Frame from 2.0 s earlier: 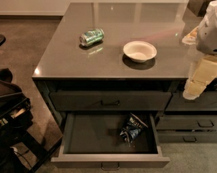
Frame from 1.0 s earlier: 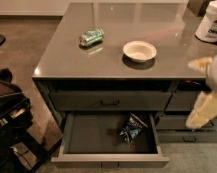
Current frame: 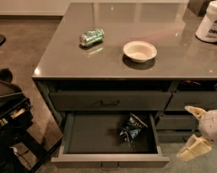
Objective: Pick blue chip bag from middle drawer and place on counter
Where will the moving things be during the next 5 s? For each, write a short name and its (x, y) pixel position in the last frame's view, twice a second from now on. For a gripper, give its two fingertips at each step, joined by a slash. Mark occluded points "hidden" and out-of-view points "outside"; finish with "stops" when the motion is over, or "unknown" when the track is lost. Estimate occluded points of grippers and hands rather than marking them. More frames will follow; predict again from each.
robot gripper: (185, 107)/(178, 156) (180, 112)/(170, 151) (174, 118)/(162, 149) (168, 121)/(156, 149) (159, 120)/(146, 147) (151, 119)/(137, 144) (149, 117)/(132, 139) (144, 117)/(126, 137) (141, 118)/(122, 138) (141, 124)/(120, 141) (138, 126)/(121, 140)

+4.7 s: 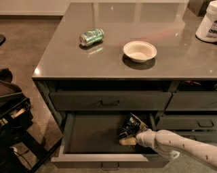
blue chip bag: (132, 129) (131, 129) (130, 129) (129, 130) (129, 130) (132, 133) (135, 136) (137, 133) (136, 131) (137, 128) (139, 114)
robot gripper: (141, 126)/(120, 142) (137, 126)/(122, 139) (134, 127)/(124, 136) (131, 128)/(125, 134) (130, 129)/(126, 133) (134, 131)/(131, 134) (138, 133)/(136, 136) (142, 130)/(140, 133) (142, 127)/(140, 130) (143, 124)/(140, 127) (147, 109)/(145, 114)

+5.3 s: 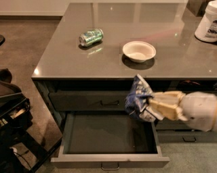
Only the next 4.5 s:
blue chip bag: (142, 100) (139, 78) (139, 69) (139, 68) (133, 64) (121, 60) (105, 56) (104, 55) (103, 55) (101, 59)
robot gripper: (151, 95)/(149, 101) (150, 71)/(148, 78) (151, 61)/(148, 68) (150, 60)/(147, 66) (142, 56)/(140, 61) (128, 52)/(126, 56) (110, 48)/(108, 52) (109, 47)/(107, 51) (108, 47)/(106, 51) (113, 42)/(110, 60)

